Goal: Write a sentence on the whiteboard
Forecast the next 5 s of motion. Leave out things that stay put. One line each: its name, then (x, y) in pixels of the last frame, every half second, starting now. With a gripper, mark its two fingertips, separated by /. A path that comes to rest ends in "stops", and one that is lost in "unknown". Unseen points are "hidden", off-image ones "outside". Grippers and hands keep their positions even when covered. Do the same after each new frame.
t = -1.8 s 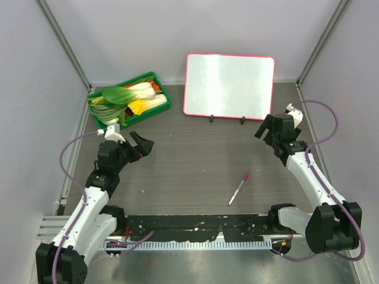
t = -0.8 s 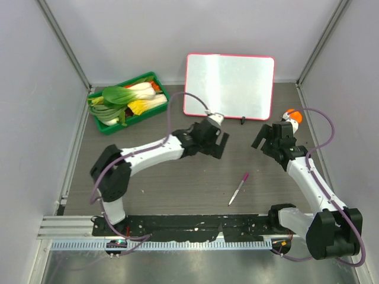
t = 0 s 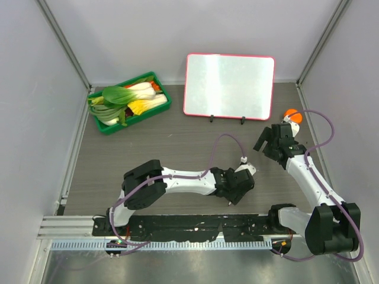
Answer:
white marker with magenta cap: (239, 189) hidden hidden hidden (193, 126) (199, 127) (201, 126) stops
robot's left gripper: (226, 188)/(236, 197) (228, 190)/(228, 190) (201, 159)/(202, 160) (181, 132)/(182, 132) (188, 137)/(188, 137) (194, 137)/(195, 138) (193, 139)/(197, 140) (192, 139)/(199, 141) (197, 141)/(197, 142) (194, 143)/(194, 143) (195, 147)/(196, 147)
robot's right gripper: (259, 148)/(278, 157) (256, 148)/(275, 157) (242, 145)/(259, 152) (210, 134)/(225, 133) (199, 124)/(206, 124) (196, 130)/(199, 130) (194, 133)/(195, 133) (196, 129)/(197, 129) (196, 129)/(198, 129) (200, 128)/(206, 127) (200, 128)/(201, 128)

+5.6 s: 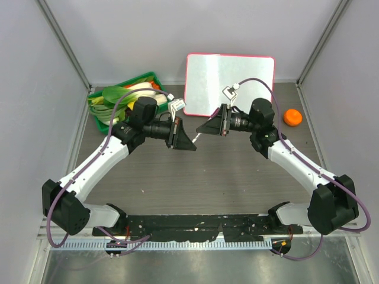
white marker with magenta cap: (204, 127) (204, 128) (204, 129) (204, 130) (206, 131) (224, 131) (237, 129) (247, 128) (252, 129) stops
robot's left gripper: (195, 147)/(196, 147) (194, 150)/(194, 150) (193, 150)/(193, 150) (193, 151)/(194, 151) (187, 146)/(196, 153) (174, 155)/(189, 158) (170, 151)/(188, 151) (180, 134)/(199, 135) (195, 123)/(213, 125) (201, 123)/(214, 125) (204, 121)/(214, 122)
robot's right gripper: (197, 130)/(197, 130) (197, 134)/(197, 134) (197, 135)/(198, 135) (196, 137)/(197, 136) (197, 137)/(198, 137) (220, 130)/(221, 130) (230, 131)/(232, 132) (242, 130)/(243, 131) (246, 132)/(248, 132) stops

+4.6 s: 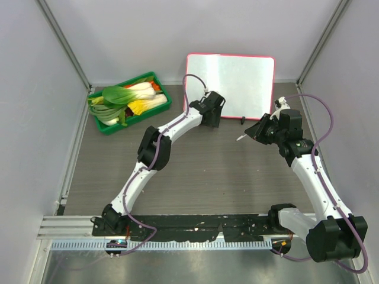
white marker with magenta cap: (254, 130) (254, 130) (254, 130) (253, 130) (252, 131) (251, 132) (250, 133) (250, 134) (250, 134) (249, 135) (246, 133)
pink-framed whiteboard: (229, 86) (229, 86) (229, 86) (225, 96) (220, 109) (213, 125) (213, 130) (214, 134) (215, 139) (217, 142) (217, 142)
robot's left gripper: (201, 123)/(214, 125) (204, 120)/(214, 122) (210, 120)/(212, 120) (206, 128)/(207, 128) (201, 146)/(203, 146) (196, 163)/(198, 163) (198, 171)/(200, 172) (200, 175)/(202, 175) (201, 182)/(204, 182) (196, 189)/(214, 194) (195, 162)/(215, 168)
robot's right gripper: (247, 132)/(249, 132) (247, 132)/(249, 133) (247, 132)/(249, 133) (246, 133)/(247, 134) (245, 134)/(246, 134) (245, 135)/(246, 136) (245, 136)/(247, 137) (245, 137)/(247, 138) (244, 137)/(246, 138) (244, 137)/(246, 137) (241, 137)/(243, 137)

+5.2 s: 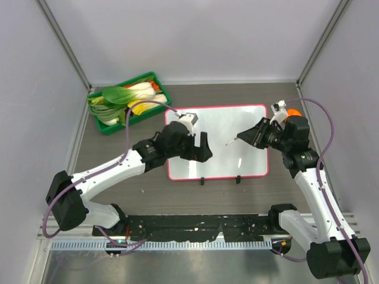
white marker with magenta cap: (245, 133) (229, 133) (224, 128) (224, 128) (222, 129) (222, 129) (222, 130) (224, 132) (230, 133) (236, 134) (242, 136)
robot's left gripper: (194, 150)/(213, 155) (205, 138)/(213, 144) (208, 143)/(212, 146) (212, 146)/(212, 146) (212, 147)/(212, 147) (212, 147)/(212, 147) (212, 148)/(212, 148) (190, 134)/(200, 140) (167, 147)/(185, 148) (188, 178)/(207, 183) (197, 187)/(208, 190)
robot's right gripper: (239, 135)/(240, 136) (219, 139)/(220, 139) (215, 133)/(216, 133) (215, 133)/(216, 133) (213, 133)/(215, 133) (213, 134)/(215, 134) (213, 135)/(214, 135) (216, 137)/(217, 137) (222, 138)/(223, 138) (229, 138)/(231, 139) (236, 140)/(238, 140)

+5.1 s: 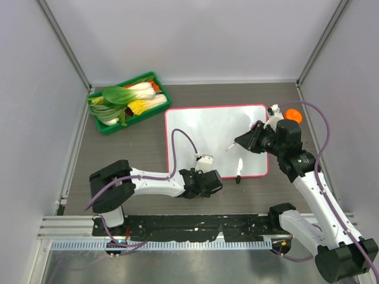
white marker with magenta cap: (243, 136) (243, 136) (243, 136) (243, 137) (244, 137) (247, 140) (247, 143) (246, 145) (244, 145) (242, 142) (241, 140)
pink-framed whiteboard: (217, 142) (217, 142) (217, 144) (216, 150) (216, 154) stops
robot's left gripper: (197, 187)/(207, 189) (199, 184)/(205, 185) (201, 185)/(202, 185) (202, 197)/(203, 197) (194, 201)/(211, 207) (191, 173)/(213, 179) (171, 147)/(190, 146) (151, 141)/(168, 139) (152, 140)/(166, 137) (150, 142)/(163, 138) (150, 142)/(163, 138)
robot's right gripper: (237, 140)/(238, 140) (237, 140)/(238, 140) (237, 140)/(238, 141) (237, 141)/(238, 141) (238, 141)/(239, 141) (241, 143)/(242, 143) (241, 145)/(243, 145) (240, 149)/(242, 150) (237, 148)/(239, 148) (234, 144)/(236, 144) (233, 144)/(235, 144)

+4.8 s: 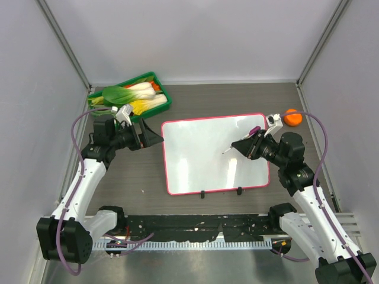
white marker with magenta cap: (241, 140) (241, 140) (240, 140) (240, 140) (240, 140) (236, 139) (231, 138) (227, 137) (222, 135) (217, 133) (214, 131)
robot's left gripper: (150, 142)/(163, 138) (150, 142)/(163, 138) (150, 142)/(163, 138) (150, 142)/(163, 138) (150, 142)/(163, 138) (148, 142)/(162, 137) (151, 152)/(163, 145) (158, 151)/(167, 144) (169, 147)/(177, 144) (173, 151)/(180, 150) (175, 154)/(178, 154)
robot's right gripper: (234, 144)/(235, 144) (233, 143)/(234, 143) (233, 143)/(234, 143) (233, 143)/(234, 142) (233, 143)/(234, 142) (233, 142)/(234, 142) (231, 141)/(232, 141) (218, 142)/(220, 142) (214, 138)/(215, 138) (210, 137)/(212, 137) (206, 136)/(207, 135)

